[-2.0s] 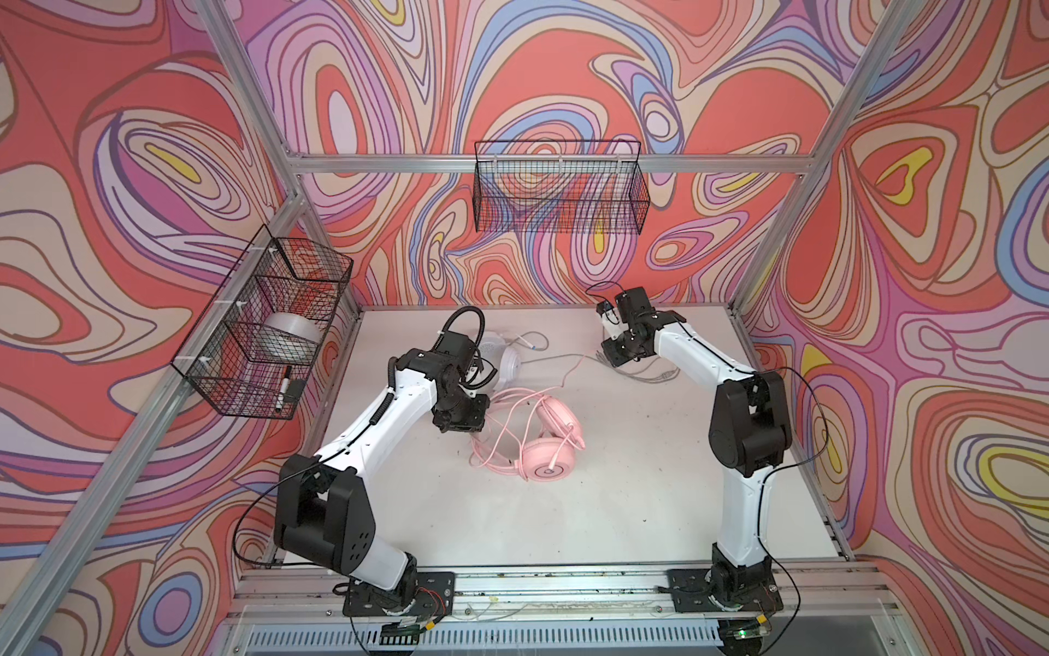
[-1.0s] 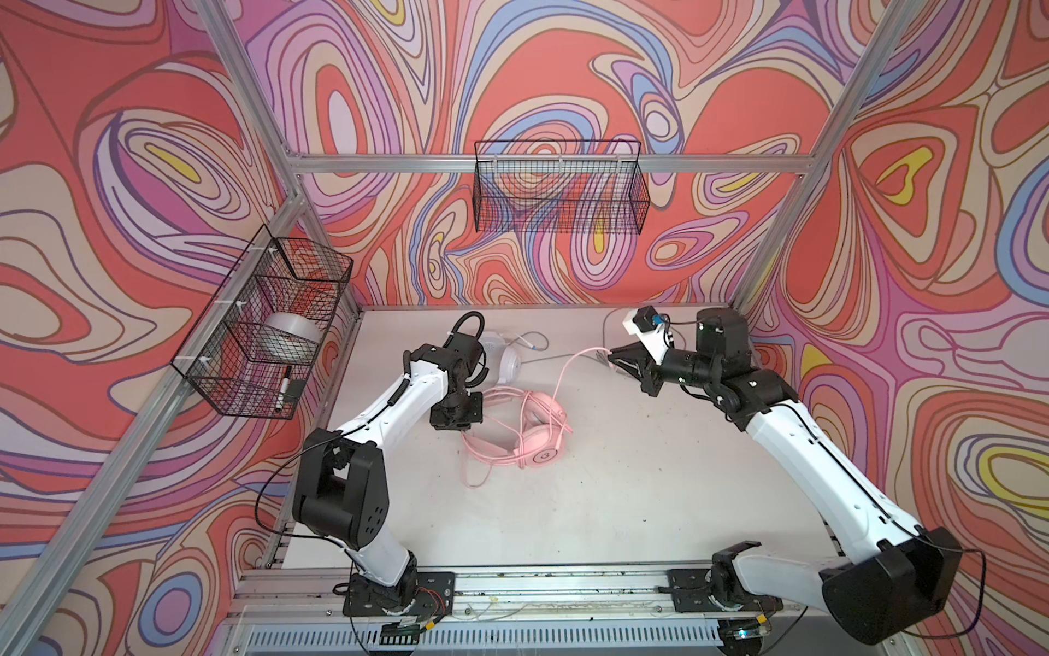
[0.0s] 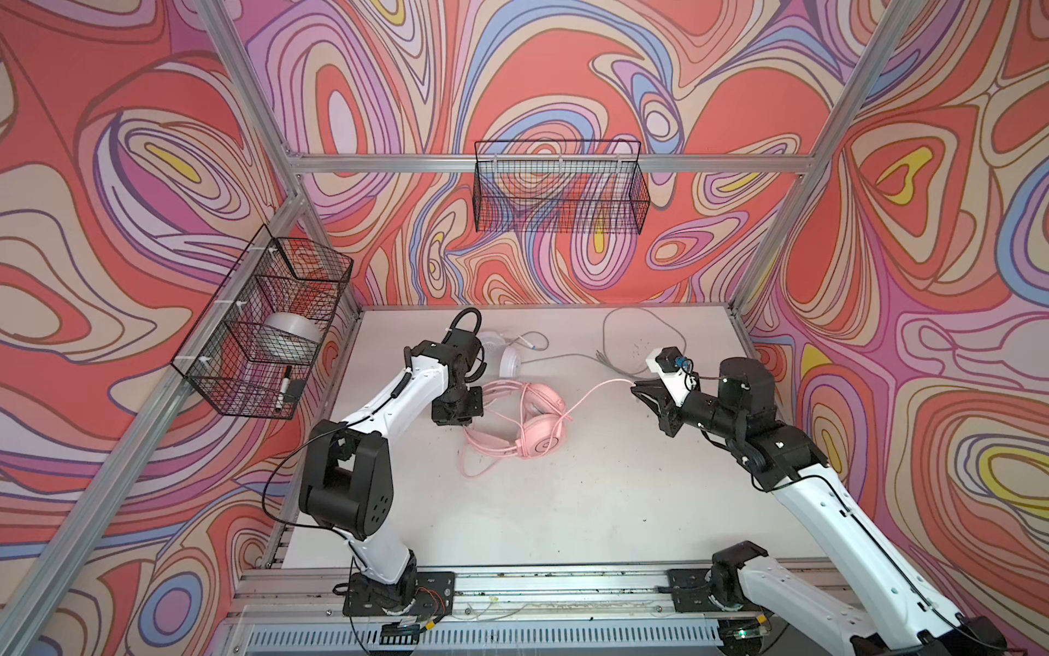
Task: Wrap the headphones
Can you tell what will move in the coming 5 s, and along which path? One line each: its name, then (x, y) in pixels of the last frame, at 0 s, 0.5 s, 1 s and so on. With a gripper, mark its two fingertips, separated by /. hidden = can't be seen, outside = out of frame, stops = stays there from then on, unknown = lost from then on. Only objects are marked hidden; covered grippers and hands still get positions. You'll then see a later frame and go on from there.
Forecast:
robot's right gripper: (633, 388)/(635, 386) (609, 408)/(610, 404) (630, 427)/(632, 424) (625, 430)/(636, 422) (571, 374)/(581, 365) (513, 395)/(521, 391) (498, 409)/(506, 405) (493, 417)/(501, 413) (495, 420)/(497, 420) (508, 401)/(509, 401) (519, 397)/(521, 397)

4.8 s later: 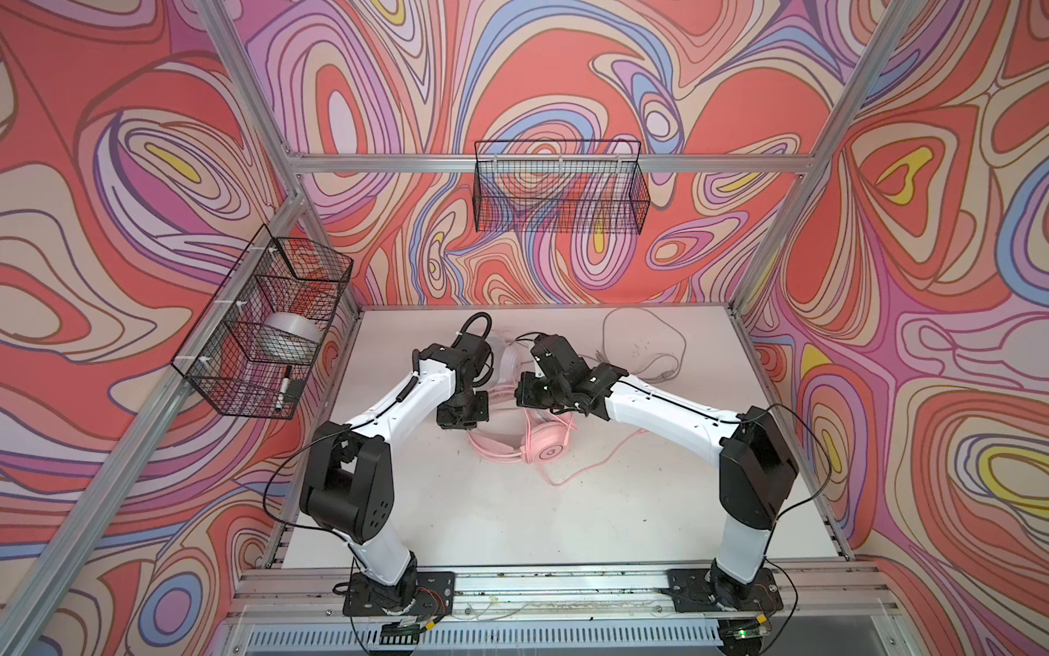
pink headphones: (524, 425) (525, 424) (526, 422) (526, 415) (526, 408) (524, 407) (526, 407) (526, 408) (527, 409) (536, 431) (542, 449)
robot's right gripper: (517, 393)/(518, 393) (514, 392)/(526, 393) (534, 390)/(550, 381) (569, 460)/(575, 442) (543, 481)/(552, 468) (544, 480)/(552, 470) (549, 483)/(549, 482) (556, 471)/(556, 469) (567, 451)/(567, 450) (579, 390)/(579, 389) (572, 394)/(572, 393)

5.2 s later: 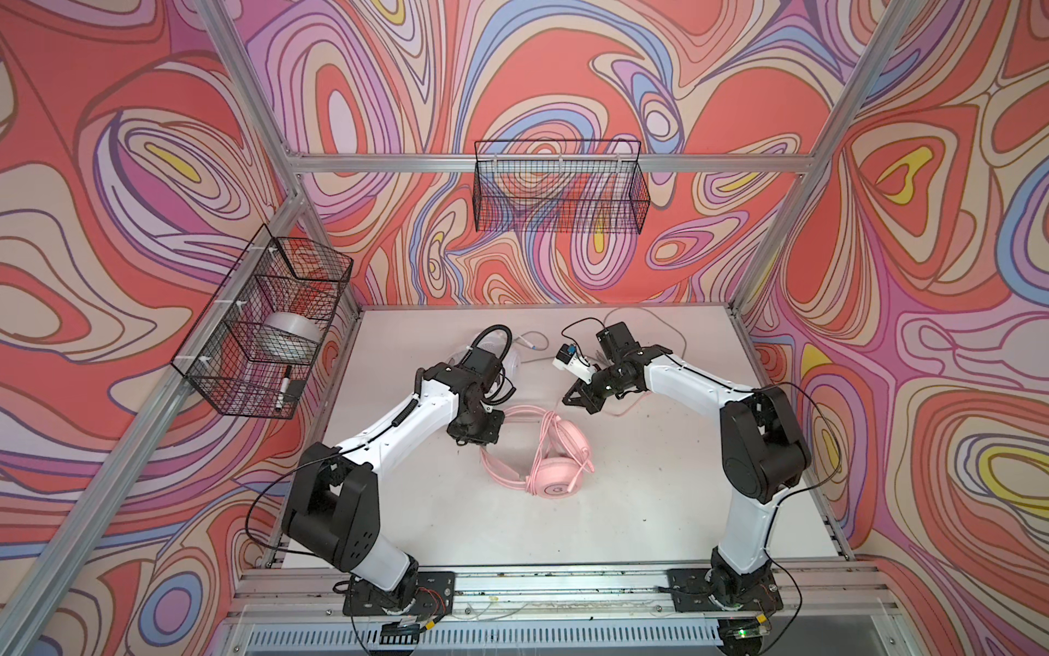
pink headphones: (543, 453) (543, 466) (543, 467) (543, 467) (536, 455) (529, 439) (524, 431) stops
robot's right gripper: (565, 401)/(566, 400) (578, 405)/(585, 399) (591, 408)/(602, 402) (601, 386)/(608, 383) (615, 394)/(615, 394) (619, 435)/(619, 434) (611, 429)/(621, 426) (644, 416)/(660, 398) (644, 428)/(654, 414) (651, 430)/(655, 426) (645, 442)/(647, 440)

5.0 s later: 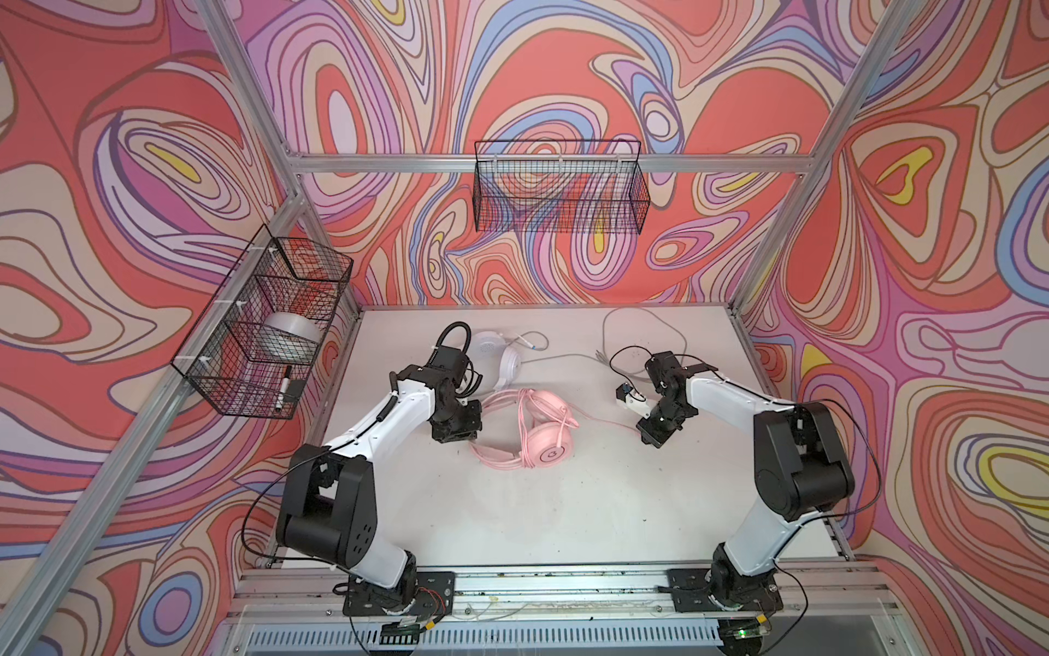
pink headphones: (526, 428) (530, 408) (529, 396) (525, 400) (528, 411) (531, 421) (531, 433) (531, 437) (524, 442) (508, 451) (495, 457)
robot's left gripper: (474, 437)/(475, 436) (479, 427)/(480, 426) (478, 413)/(480, 412) (473, 420)/(475, 420) (481, 421)/(483, 421) (480, 433)/(482, 433) (477, 440)/(479, 439) (476, 443)/(477, 443) (472, 449)/(474, 448) (450, 458)/(451, 458) (442, 461)/(444, 461)
robot's right gripper: (645, 442)/(647, 440) (616, 445)/(618, 443) (594, 480)/(595, 477) (576, 474)/(577, 471) (537, 449)/(538, 446) (521, 432)/(523, 430) (507, 430)/(514, 427) (505, 427)/(515, 423) (512, 413)/(530, 406) (575, 393)/(614, 382) (601, 389)/(643, 380)

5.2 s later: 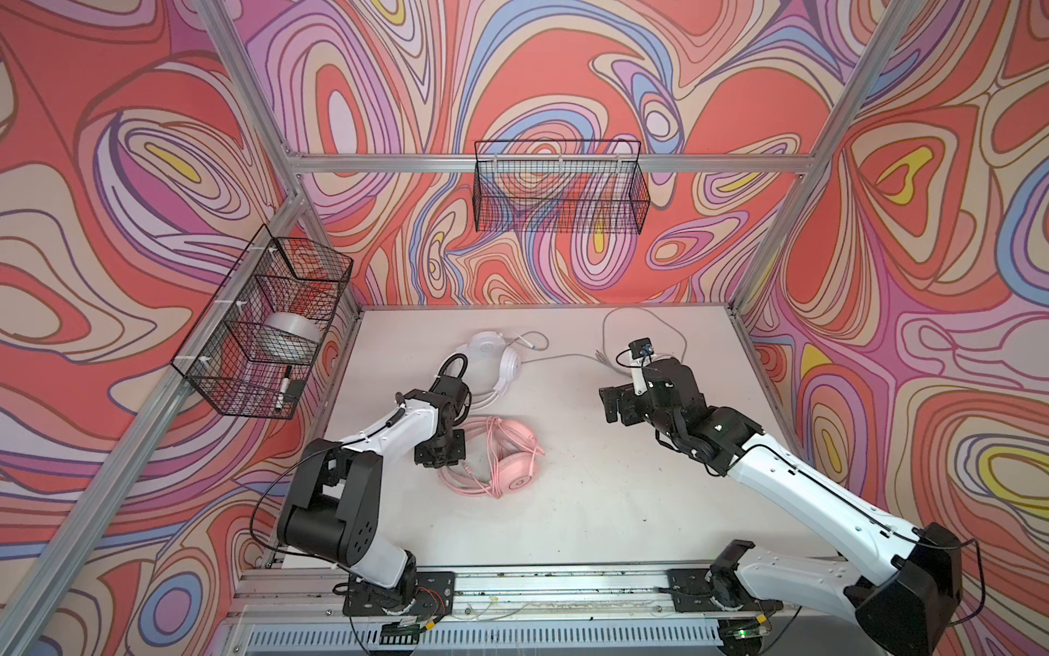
white headphones: (487, 366) (487, 366) (487, 366) (487, 366) (487, 366) (488, 365) (491, 363) (497, 358) (510, 337) stops
robot's left gripper: (438, 464)/(449, 463) (431, 463)/(464, 458) (422, 451)/(460, 443) (426, 390)/(465, 376) (436, 410)/(467, 394) (445, 397)/(462, 388) (448, 394)/(455, 391) (453, 384)/(455, 384) (464, 343)/(465, 343) (461, 347)/(463, 346) (461, 352)/(463, 351)
robot's right gripper: (601, 390)/(643, 380) (602, 391)/(644, 380) (602, 391)/(644, 380) (594, 389)/(634, 379) (572, 384)/(608, 375) (569, 388)/(605, 378) (571, 388)/(607, 377) (602, 377)/(638, 369) (604, 374)/(630, 367) (582, 349)/(591, 348) (578, 360)/(579, 360)

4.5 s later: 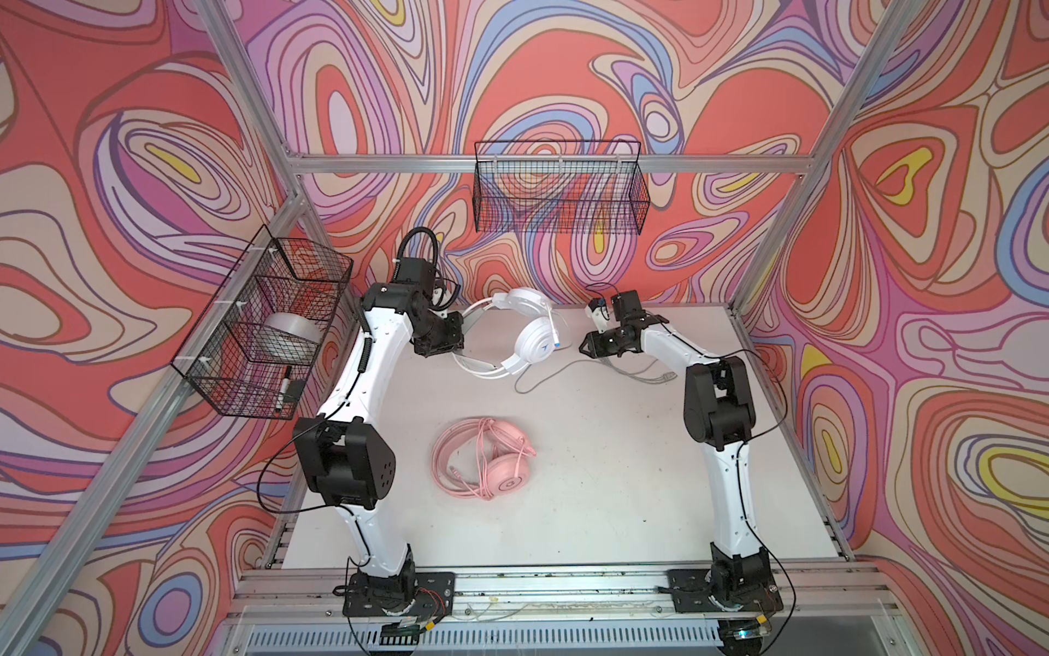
white headphones: (511, 333) (510, 335) (510, 338) (510, 340) (510, 342) (509, 343) (507, 344) (525, 349) (545, 363) (549, 384) (552, 393)
robot's left gripper: (461, 347)/(463, 346) (461, 352)/(463, 351) (461, 355)/(462, 354) (460, 355)/(462, 355) (459, 356)/(461, 356) (459, 357)/(461, 357) (455, 360)/(457, 360) (466, 350)/(468, 350) (495, 366)/(497, 366) (496, 382)/(497, 382) (504, 379)/(505, 380)
robot's right gripper: (580, 349)/(588, 348) (579, 361)/(581, 361) (633, 412)/(634, 412) (628, 411)/(637, 400) (626, 423)/(629, 412) (632, 422)/(633, 416) (630, 430)/(630, 430) (621, 418)/(621, 418) (611, 385)/(611, 384) (613, 328)/(613, 327) (609, 300)/(609, 300)

